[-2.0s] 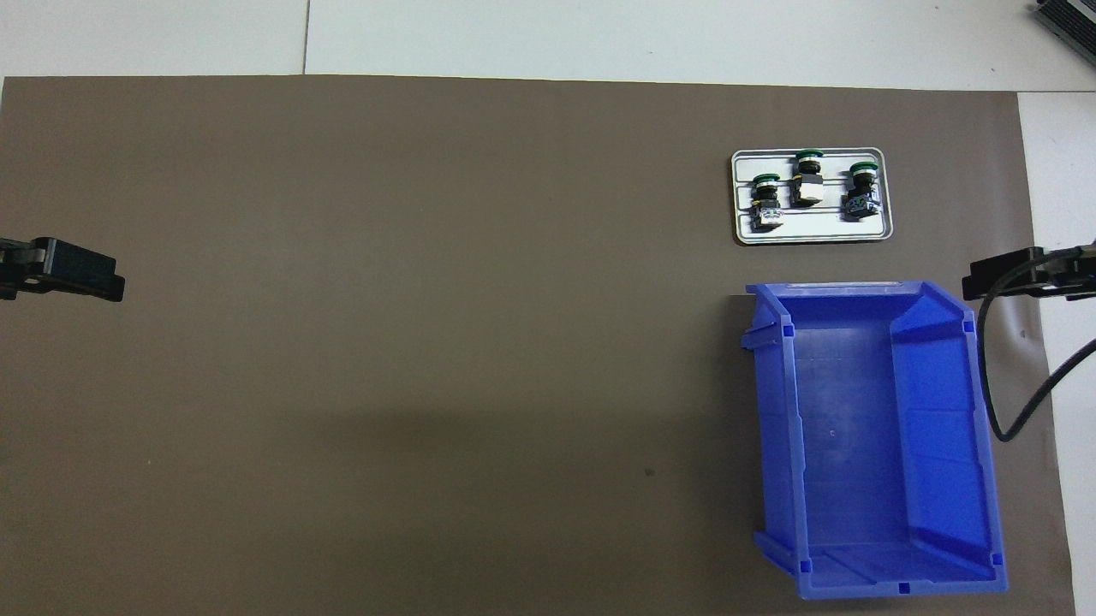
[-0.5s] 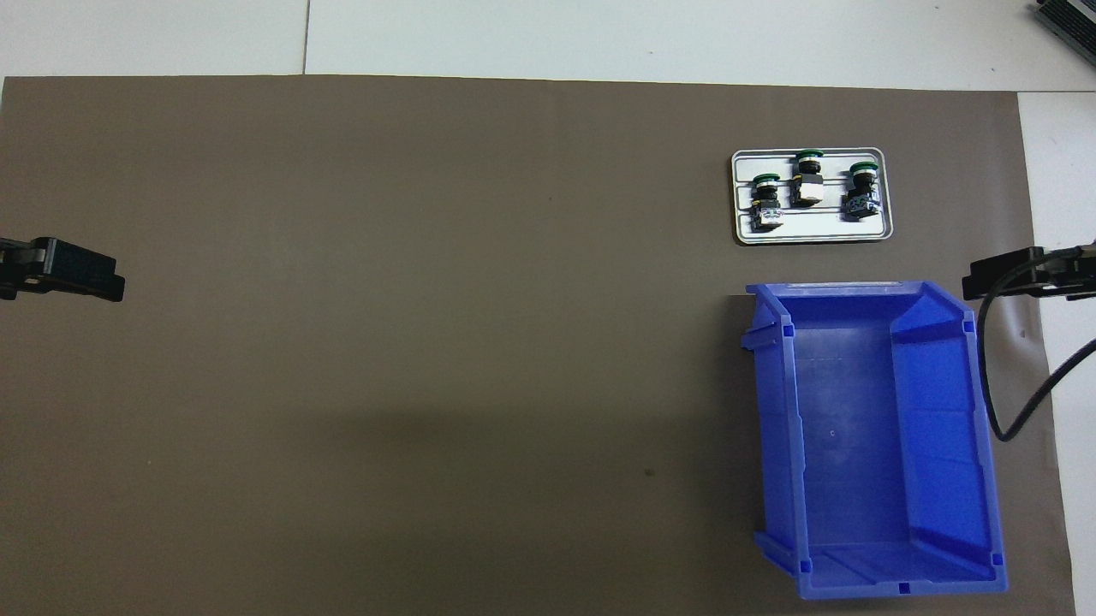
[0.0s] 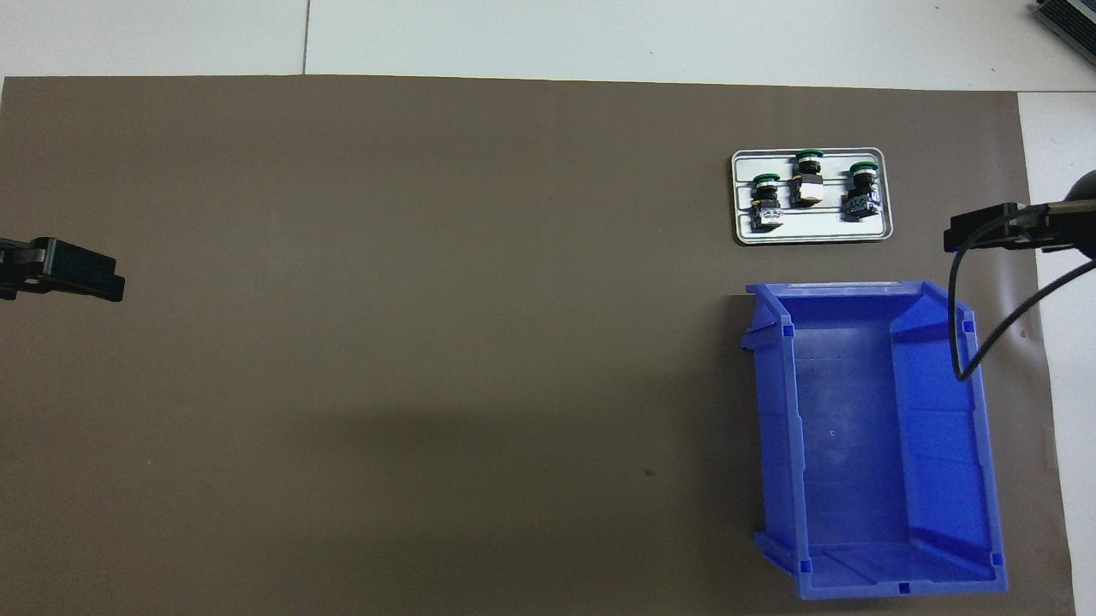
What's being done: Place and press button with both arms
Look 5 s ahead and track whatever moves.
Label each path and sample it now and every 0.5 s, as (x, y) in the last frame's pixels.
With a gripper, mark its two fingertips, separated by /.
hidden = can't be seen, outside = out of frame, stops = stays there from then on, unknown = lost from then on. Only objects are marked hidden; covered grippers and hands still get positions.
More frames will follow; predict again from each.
green push button: (808, 178) (808, 178) (808, 178) (808, 178) (808, 178) (808, 178) (810, 178) (815, 176) (832, 154) hidden hidden
robot's right gripper: (1044, 241)/(951, 241) (939, 159)/(866, 158) (860, 147)/(800, 140) (844, 165)/(788, 158) (831, 181)/(784, 176) (831, 181)/(786, 177) (838, 185)/(795, 182) (827, 189)/(799, 187) (844, 161)/(818, 155) (795, 152)/(774, 130) (652, 199)/(642, 170)

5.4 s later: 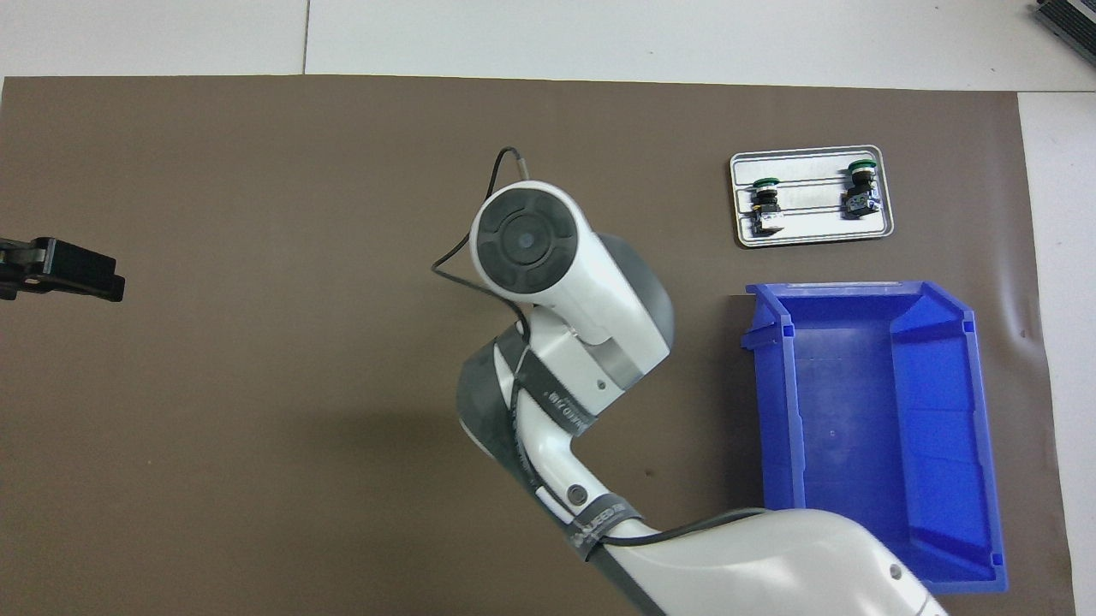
robot's left gripper: (114, 288)/(14, 288) (114, 288)/(14, 288) (114, 288)/(14, 288) (127, 288)/(27, 285) (142, 304)/(76, 271) (242, 331)/(210, 270) (358, 361)/(347, 294) (454, 350)/(446, 291) (502, 343)/(490, 292) (516, 348)/(504, 300) (506, 331)/(501, 306)
robot's right gripper: (545, 267)/(541, 238) (480, 317)/(479, 290) (479, 332)/(478, 306) (494, 320)/(484, 259) (612, 242)/(587, 171) (792, 213)/(740, 148) (964, 225)/(879, 189) (1077, 277)/(969, 262) (1058, 285)/(953, 278) stops

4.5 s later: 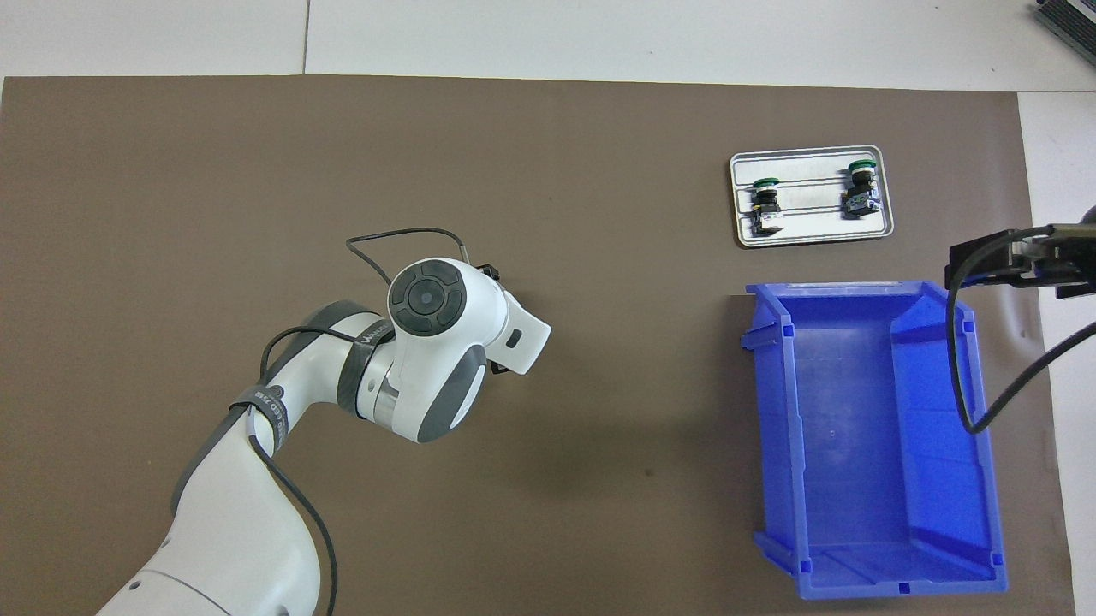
green push button: hidden hidden hidden (437, 282) (441, 293) (450, 311) (456, 329) (455, 337) stops
robot's left gripper: (516, 348)/(504, 300) (507, 331)/(502, 307) (487, 297)/(479, 271) (461, 286)/(449, 263) (465, 300)/(453, 277) (473, 327)/(461, 304) (472, 336)/(462, 313) (470, 344)/(460, 320) (442, 353)/(431, 325) (411, 348)/(402, 320) (386, 332)/(374, 309)

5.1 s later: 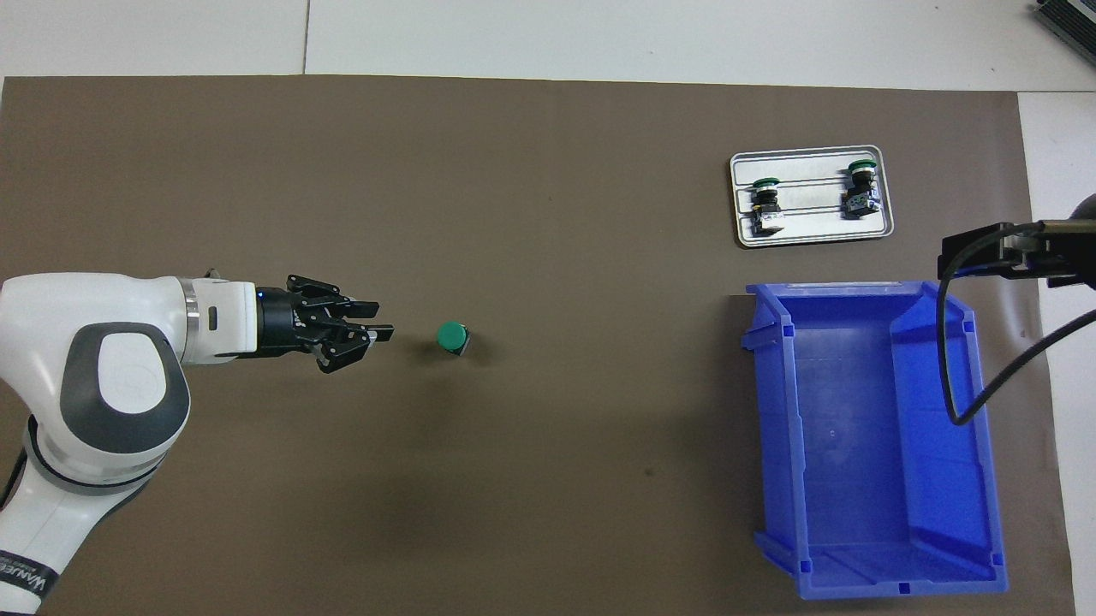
robot's left gripper: (390, 331)/(376, 309) (409, 311)/(409, 311) (428, 319)/(427, 319) (452, 336)/(451, 335) (453, 335)/(452, 335) (447, 337)/(447, 336) (378, 331)/(357, 320) (286, 316)/(223, 301) (179, 273)/(98, 256) (102, 272)/(4, 264) (112, 289)/(15, 288)

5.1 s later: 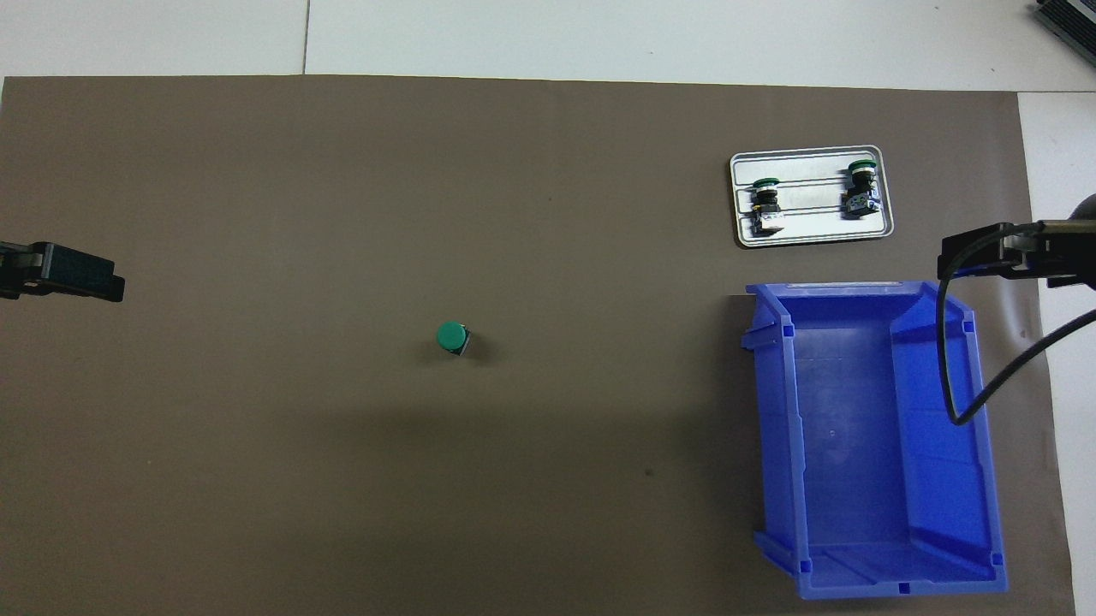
robot's right gripper: (1050, 275)/(946, 268) (1050, 275)/(946, 268) (1050, 276)/(946, 269) (1061, 299)/(957, 302) (1058, 292)/(953, 297) (838, 285)/(744, 285) (559, 322)/(491, 298) (491, 337)/(433, 310) (490, 335)/(433, 311) (489, 339)/(437, 318) (483, 339)/(440, 322)

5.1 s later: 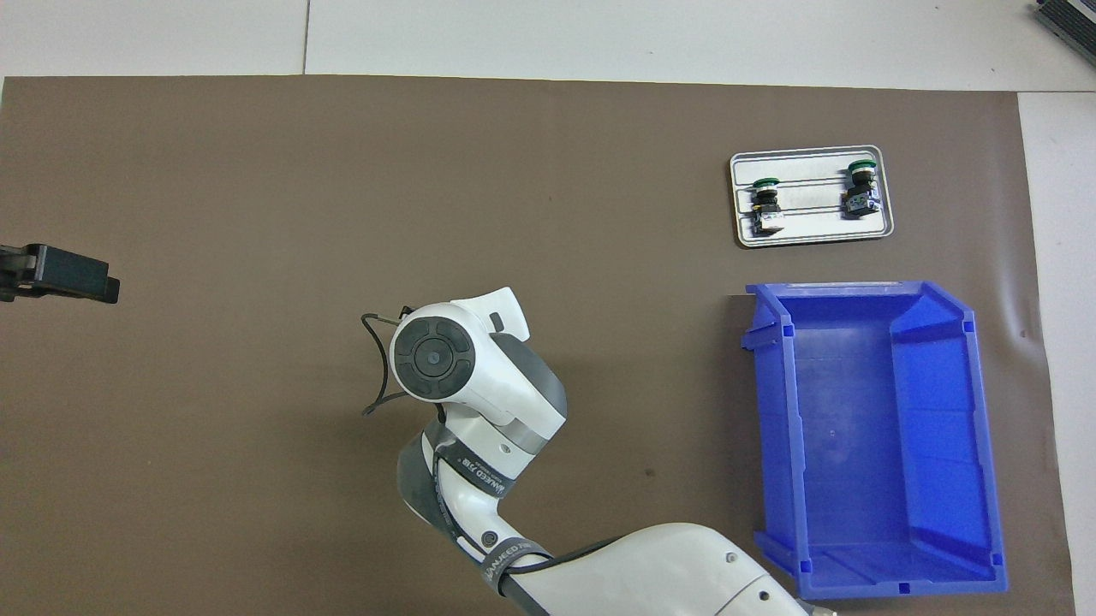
green push button: hidden hidden hidden hidden (880, 339) (850, 378) stops
robot's right gripper: (482, 340)/(439, 323) (471, 334)/(450, 326) (539, 272)/(516, 264) (786, 239)/(756, 235) (907, 320)/(880, 321) (862, 376)/(840, 377) (857, 381)/(829, 383) (929, 332)/(861, 331) (1042, 313)/(951, 306) outside/(1030, 293) outside/(1006, 297)

